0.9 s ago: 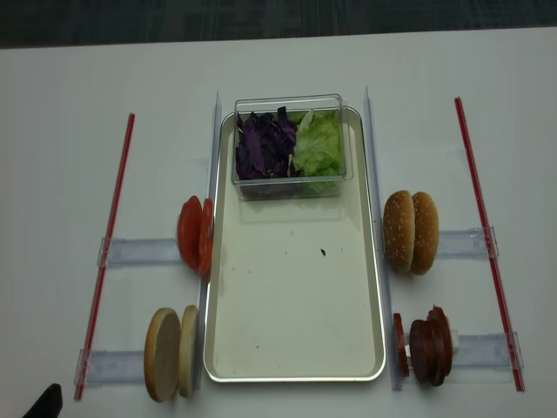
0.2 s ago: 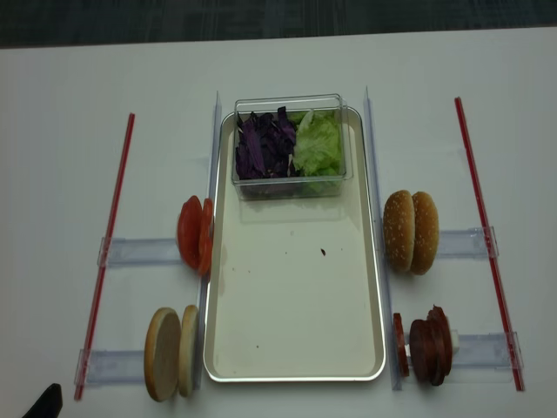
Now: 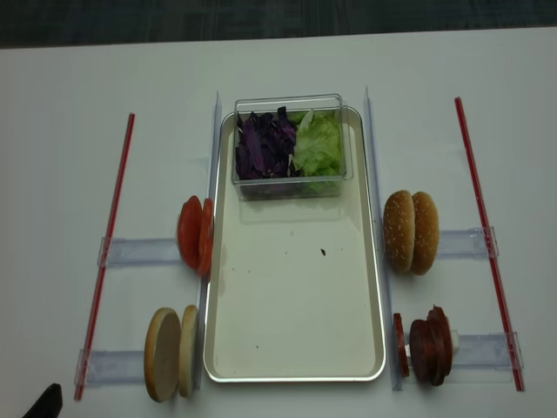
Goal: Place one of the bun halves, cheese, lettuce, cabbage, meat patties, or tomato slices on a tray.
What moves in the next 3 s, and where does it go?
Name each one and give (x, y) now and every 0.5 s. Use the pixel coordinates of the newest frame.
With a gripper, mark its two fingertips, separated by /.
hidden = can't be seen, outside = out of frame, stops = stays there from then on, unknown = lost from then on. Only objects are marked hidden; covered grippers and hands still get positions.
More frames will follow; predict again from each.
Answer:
left gripper: (53, 385)/(58, 387) (53, 385)/(58, 387) (14, 375)/(62, 393) (6, 377)/(66, 408) (13, 373)/(74, 407) (21, 367)/(82, 402) (29, 360)/(90, 396)

